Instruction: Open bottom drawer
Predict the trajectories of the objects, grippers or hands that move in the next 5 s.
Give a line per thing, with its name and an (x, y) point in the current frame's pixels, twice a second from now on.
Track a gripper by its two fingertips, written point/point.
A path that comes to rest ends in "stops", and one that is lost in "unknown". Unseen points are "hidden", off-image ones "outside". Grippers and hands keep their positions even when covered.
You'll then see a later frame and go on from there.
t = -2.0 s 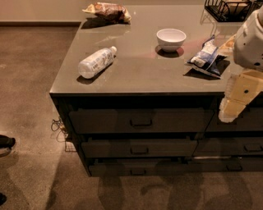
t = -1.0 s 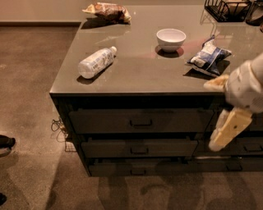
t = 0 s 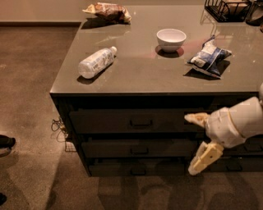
robot gripper with yellow fingers: (185, 117)/(192, 172) (182, 130)/(190, 182) (178, 144)/(188, 193) (173, 151)/(184, 197) (171, 154)/(181, 199) (168, 157)/(179, 200) (164, 160)/(175, 201) (161, 163)/(171, 201) (159, 164)/(169, 201) stops

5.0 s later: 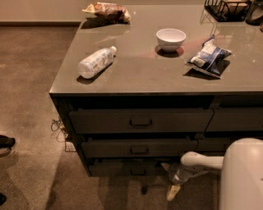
dark grey drawer with black handle: (138, 167) (138, 167) (138, 167) (138, 167) (138, 167) (138, 168) (138, 168) (138, 174) (138, 177) stops
robot gripper with yellow fingers: (161, 164)/(169, 199) (161, 161)/(167, 196) (161, 160)/(166, 193) (161, 159)/(164, 191) (161, 158)/(162, 189) (160, 159)/(161, 186) (160, 161)/(160, 180) (160, 172)/(160, 186) (159, 180)/(160, 191) stops

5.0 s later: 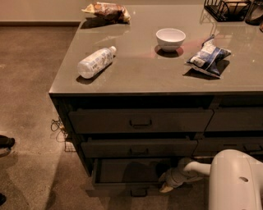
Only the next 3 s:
dark grey drawer with black handle: (138, 177) (138, 178) (138, 178) (138, 185) stops
robot gripper with yellow fingers: (159, 180)/(160, 191) (160, 181)/(160, 192) (160, 182)/(160, 193) (159, 193)/(160, 206) (159, 190)/(162, 208) (160, 183)/(165, 208) (162, 182)/(167, 208)

